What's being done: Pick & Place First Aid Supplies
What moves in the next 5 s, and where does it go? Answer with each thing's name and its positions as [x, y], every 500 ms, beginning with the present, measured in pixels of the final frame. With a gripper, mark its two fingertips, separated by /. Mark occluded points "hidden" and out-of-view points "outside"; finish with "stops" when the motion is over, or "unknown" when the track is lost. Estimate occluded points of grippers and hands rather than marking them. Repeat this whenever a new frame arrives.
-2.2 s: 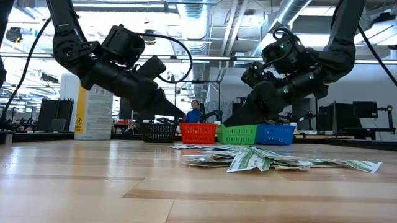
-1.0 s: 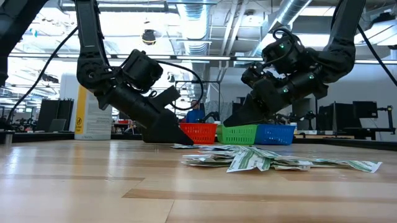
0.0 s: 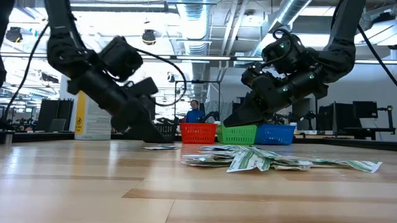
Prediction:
small white wipe packet: [169, 146] [172, 146] [175, 146] [178, 144] [177, 131] [176, 118] [172, 110] [165, 105] [158, 101] hidden hidden
robot's left gripper: [163, 141]/[163, 141] [164, 133]/[163, 134] [163, 135]/[163, 136] [167, 154]/[167, 156] [167, 155]/[167, 155] [173, 127]/[173, 127] [161, 99]/[162, 99] [154, 101]/[155, 101] [154, 100]/[154, 100] [154, 100]/[156, 100] [158, 107]/[158, 106]

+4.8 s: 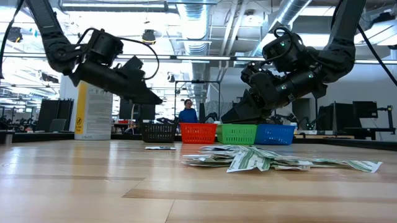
white and blue wipe packet: [161, 148] [161, 148] [163, 148] [167, 147] [171, 146] [172, 144] [172, 142] [172, 131] [165, 93] [154, 93] hidden
robot's left gripper: [160, 103]/[161, 103] [156, 106]/[152, 104] [158, 106]/[150, 105] [160, 128]/[154, 129] [166, 155]/[161, 158] [167, 155]/[163, 157] [169, 151]/[167, 152] [172, 141]/[171, 142] [161, 90]/[162, 90] [154, 97]/[155, 97] [155, 99]/[157, 99]

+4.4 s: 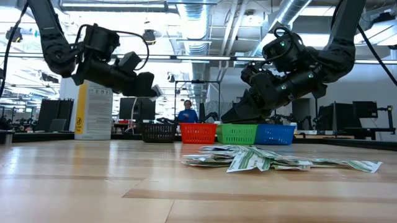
robot's left gripper: [155, 95]/[156, 95] [155, 99]/[157, 99] [155, 99]/[158, 99] [156, 105]/[158, 104] [163, 100]/[162, 100] [164, 98]/[163, 96] [167, 89]/[166, 87] stops
robot's right gripper: [220, 120]/[221, 122] [220, 120]/[221, 122] [220, 120]/[221, 122] [220, 120]/[221, 122] [220, 120]/[221, 121] [232, 110]/[231, 111] [266, 125]/[264, 126] [257, 143]/[256, 142] stops

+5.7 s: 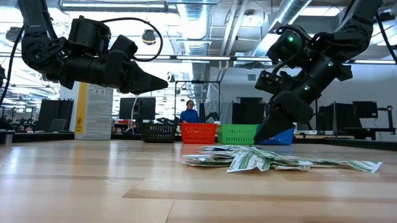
square white sachet: hidden hidden hidden hidden [254, 147] [239, 139] [213, 109] [220, 106] [233, 110] [234, 112] hidden
robot's right gripper: [255, 142]/[254, 141] [257, 154]/[256, 151] [258, 157]/[257, 154] [257, 150]/[256, 149] [256, 149]/[256, 149] [241, 134]/[241, 134] [215, 95]/[215, 95] [228, 103]/[228, 103] [233, 106]/[233, 106] [234, 107]/[234, 107] [231, 111]/[233, 110]

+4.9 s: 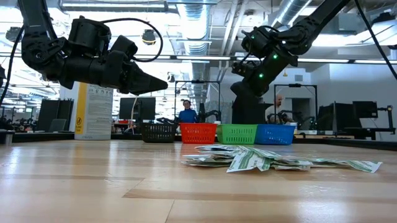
robot's right gripper: [233, 109]/[235, 108] [228, 115]/[227, 114] [218, 140]/[216, 138] [217, 141]/[216, 140] [218, 139]/[215, 139] [218, 141]/[215, 138] [219, 143]/[214, 137] [220, 143]/[215, 138] [217, 169]/[212, 162] [218, 168]/[215, 164] [217, 168]/[215, 165]

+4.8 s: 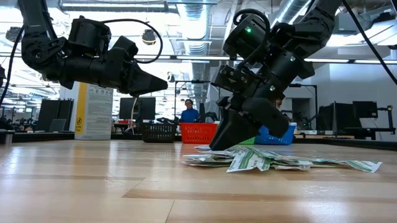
robot's right gripper: [217, 168]/[215, 164] [217, 167]/[216, 166] [216, 163]/[216, 163] [226, 146]/[224, 144] [234, 152]/[230, 146] [238, 170]/[234, 164] [237, 169]/[236, 167] [232, 154]/[232, 154] [233, 137]/[233, 137] [233, 139]/[232, 135] [229, 140]/[229, 133]

